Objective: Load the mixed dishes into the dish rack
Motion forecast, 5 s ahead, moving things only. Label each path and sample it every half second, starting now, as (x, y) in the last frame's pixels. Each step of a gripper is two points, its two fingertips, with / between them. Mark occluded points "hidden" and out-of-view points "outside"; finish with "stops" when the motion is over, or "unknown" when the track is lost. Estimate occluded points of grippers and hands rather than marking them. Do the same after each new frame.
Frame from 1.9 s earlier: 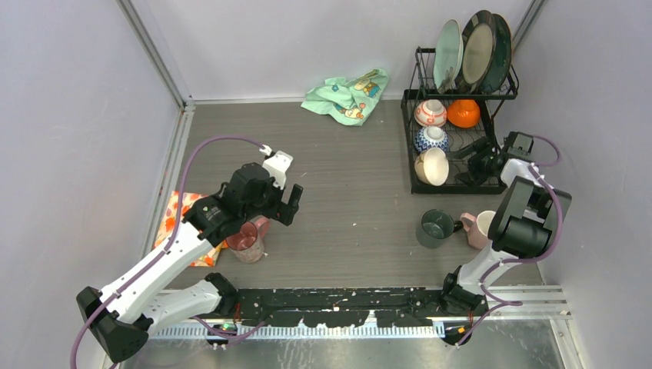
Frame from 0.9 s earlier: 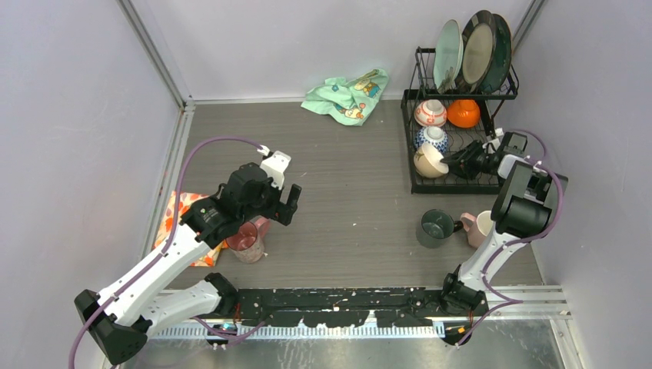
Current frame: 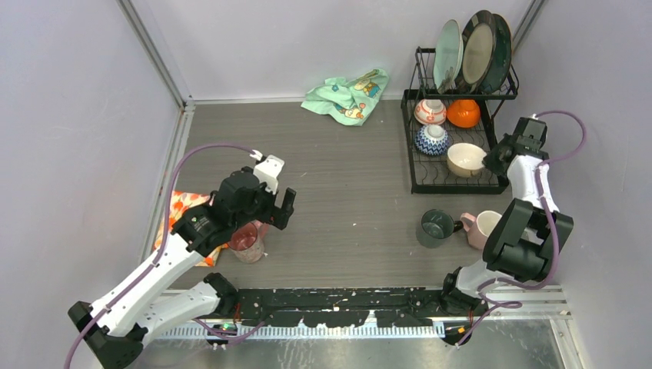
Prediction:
cream ceramic bowl: (467, 160) (482, 159) (493, 149) (480, 155) (467, 161) stops
left gripper: (292, 210)/(281, 222) (287, 211)/(275, 224) (281, 210)/(269, 226) (281, 210)/(268, 227) (280, 211)/(267, 228) (280, 211)/(267, 228) (280, 211)/(267, 228) (281, 210)/(269, 227) (282, 210)/(270, 226) stops
right gripper: (482, 160)/(486, 168) (486, 151)/(490, 158) (487, 137)/(490, 144) (475, 143)/(475, 151) (462, 150)/(460, 158) (459, 151)/(458, 159) (457, 151)/(458, 160) (458, 150)/(467, 158) (459, 148)/(475, 156) (459, 156)/(476, 160) (458, 159)/(475, 161)

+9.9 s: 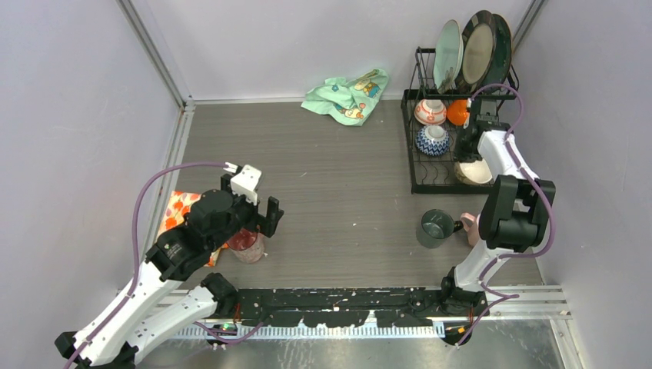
cream ceramic bowl: (473, 170) (455, 167) (442, 163) (449, 163) (457, 163) (448, 156) (437, 146) (387, 152) (366, 156) (363, 157) (361, 158)
left gripper: (283, 212)/(272, 227) (283, 211)/(272, 227) (282, 210)/(272, 225) (283, 210)/(273, 226) (284, 211)/(273, 226) (299, 202)/(288, 216) (318, 191)/(307, 202) (346, 183)/(333, 192) (366, 166)/(353, 176) stops
right gripper: (458, 159)/(470, 162) (449, 156)/(460, 160) (442, 150)/(454, 163) (451, 150)/(463, 164) (460, 150)/(471, 164) (451, 143)/(463, 156) (438, 133)/(451, 146) (385, 140)/(399, 152) (361, 145)/(375, 158) stops

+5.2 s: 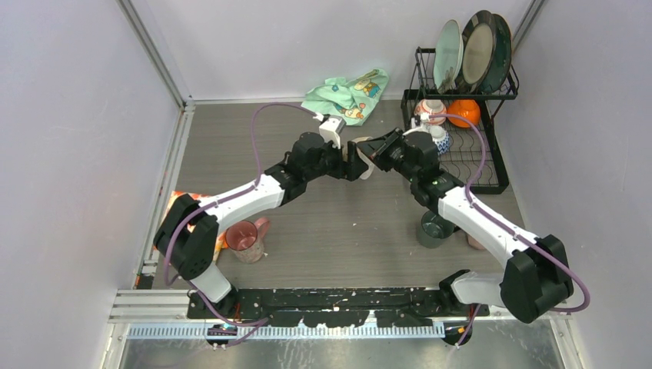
cream ceramic bowl: (360, 158) (351, 164) (342, 164) (331, 144) (327, 120) (327, 120) (326, 126) (326, 126) (323, 129) stops
left gripper: (368, 166)/(356, 176) (357, 170)/(348, 177) (346, 169)/(336, 174) (330, 147)/(319, 157) (321, 122)/(311, 140) (321, 121)/(312, 142) (321, 125)/(313, 146) (321, 125)/(314, 147) (319, 128)/(311, 149) (317, 131)/(309, 150) (313, 134)/(308, 152)
right gripper: (356, 145)/(371, 159) (350, 141)/(366, 157) (354, 134)/(369, 149) (363, 124)/(370, 138) (352, 115)/(349, 135) (341, 115)/(341, 141) (333, 118)/(338, 147) (332, 119)/(336, 148) (329, 124)/(334, 150) stops

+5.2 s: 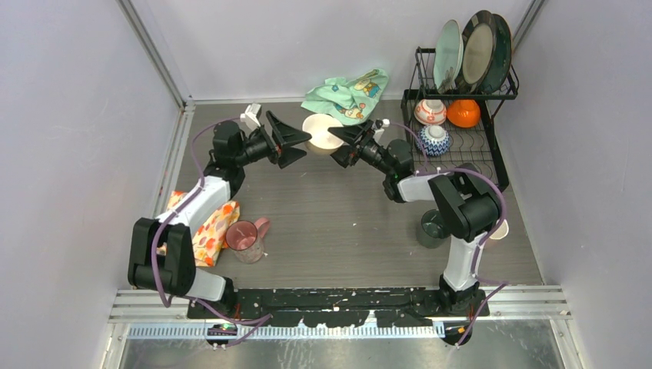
cream ceramic bowl: (323, 134) (352, 121) (399, 116) (433, 125) (449, 139) (465, 152) (475, 161) (477, 161) (478, 161) (476, 162) (470, 164)
left gripper: (312, 136)/(307, 153) (301, 168)/(291, 178) (296, 203)/(285, 207) (294, 215)/(283, 221) (292, 216)/(281, 224) (290, 217)/(279, 227) (288, 217)/(278, 228) stops
right gripper: (328, 129)/(331, 155) (357, 118)/(357, 144) (405, 112)/(401, 138) (437, 121)/(435, 146) (452, 133)/(453, 155) (466, 145)/(471, 164) (474, 152)/(482, 168) (470, 151)/(478, 163) (466, 149)/(474, 159) (460, 149)/(468, 157) (450, 151)/(459, 156)

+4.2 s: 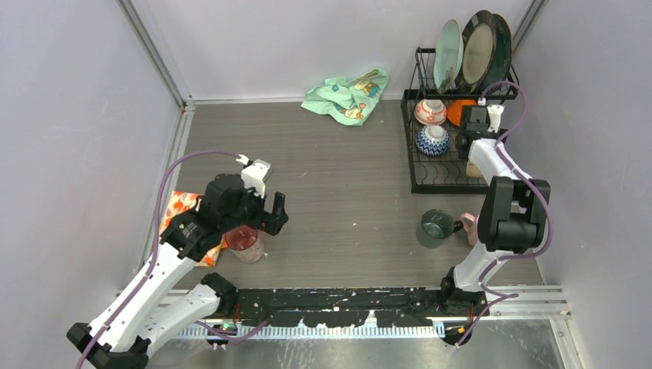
cream ceramic bowl: (479, 161) (473, 163) (462, 166) (447, 168) (446, 168) (458, 164) (465, 160) (468, 152) (470, 143) (470, 137) (470, 137)
right gripper: (465, 149)/(473, 157) (455, 150)/(464, 156) (444, 152)/(454, 156) (432, 154)/(444, 158) (426, 156)/(438, 162) (439, 158)/(449, 165) (448, 159)/(458, 167) (453, 156)/(463, 165) (458, 153)/(467, 162) (459, 150)/(469, 159) (456, 147)/(466, 160)

